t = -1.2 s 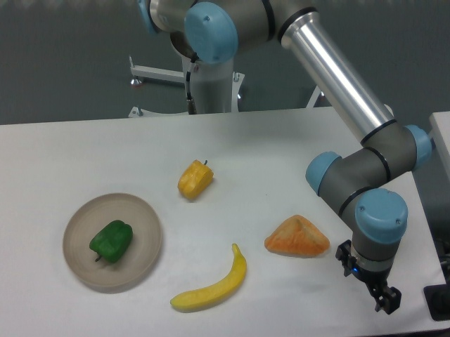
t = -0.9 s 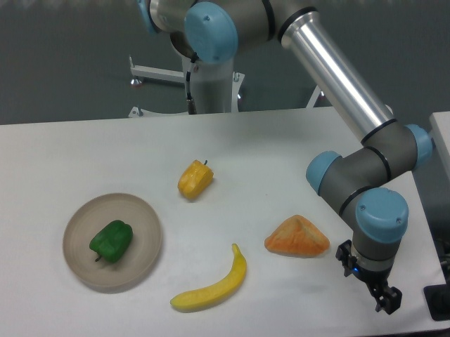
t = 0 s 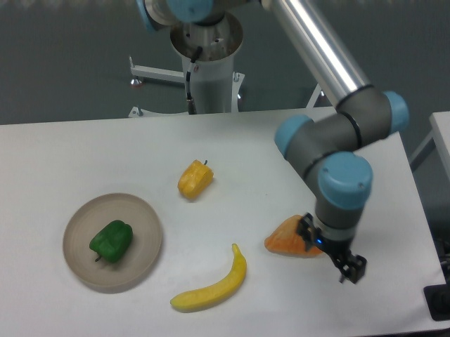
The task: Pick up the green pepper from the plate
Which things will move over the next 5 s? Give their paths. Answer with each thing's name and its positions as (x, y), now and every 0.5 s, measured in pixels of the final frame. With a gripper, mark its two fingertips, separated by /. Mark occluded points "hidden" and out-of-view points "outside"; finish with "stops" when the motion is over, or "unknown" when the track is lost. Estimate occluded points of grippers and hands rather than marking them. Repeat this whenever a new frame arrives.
green pepper: (111, 241) (111, 241) (111, 241) (111, 241) (111, 241) (111, 241) (111, 241) (111, 241) (109, 241) (107, 242) (125, 239)
gripper: (344, 278)/(311, 249) (286, 245)/(247, 224) (222, 241)/(184, 224) (169, 237)/(131, 224) (138, 236)/(103, 218) (131, 242)/(99, 222) (129, 242)/(97, 221) (126, 242)/(94, 221) (127, 243)/(96, 223) (119, 241)/(103, 230) (129, 241)/(115, 230)

